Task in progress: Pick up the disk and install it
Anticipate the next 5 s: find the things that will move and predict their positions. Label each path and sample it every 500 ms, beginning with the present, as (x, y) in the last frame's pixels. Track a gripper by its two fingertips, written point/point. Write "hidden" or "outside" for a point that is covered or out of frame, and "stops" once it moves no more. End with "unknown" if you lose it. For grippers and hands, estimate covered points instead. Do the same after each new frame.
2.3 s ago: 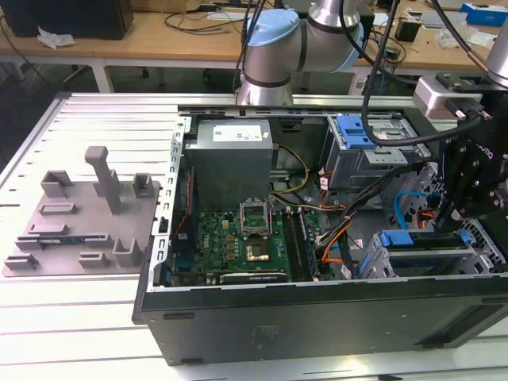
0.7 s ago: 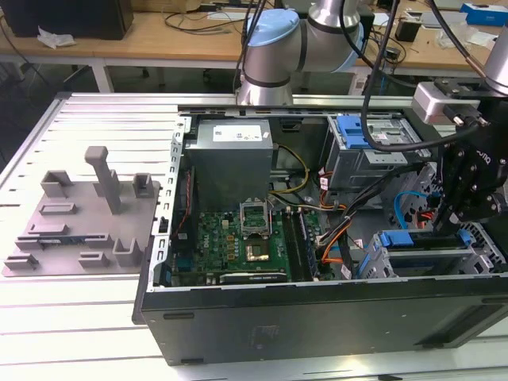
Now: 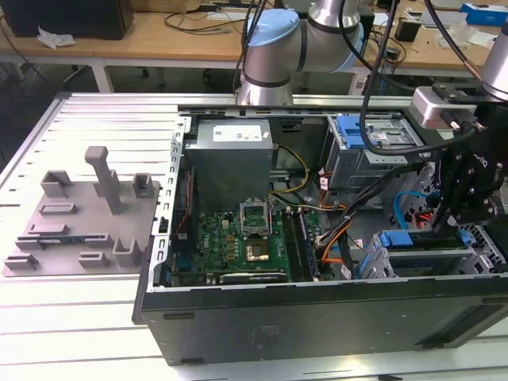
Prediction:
gripper: (443, 227)/(445, 231) (442, 228)/(444, 232) (441, 228)/(443, 232) (446, 212)/(455, 228) (456, 199)/(467, 215) (456, 199)/(467, 215) (456, 199)/(467, 215) (456, 199)/(467, 214) (453, 191)/(464, 205) stops

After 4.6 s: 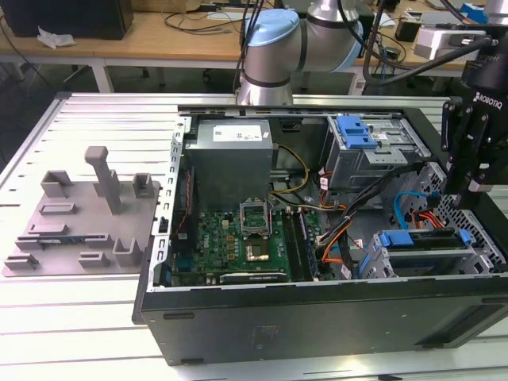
gripper: (454, 193)/(466, 205) (451, 192)/(464, 204) (444, 185)/(456, 196) (441, 187)/(453, 198) (439, 191)/(452, 202) (435, 193)/(447, 204) (434, 193)/(446, 204) stops

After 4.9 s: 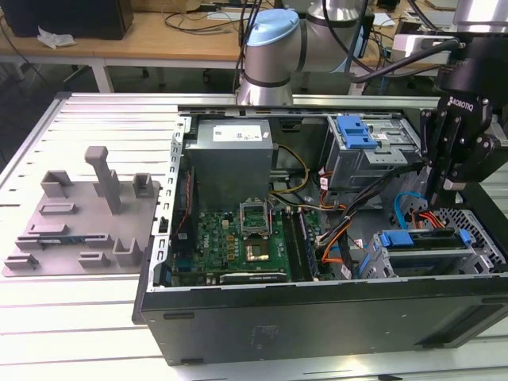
gripper: (435, 197)/(442, 204) (434, 198)/(441, 205) (435, 201)/(438, 204) (437, 207)/(439, 210) (436, 209)/(439, 212) (436, 208)/(438, 212) (437, 213)/(440, 216) (437, 215)/(440, 219) stops

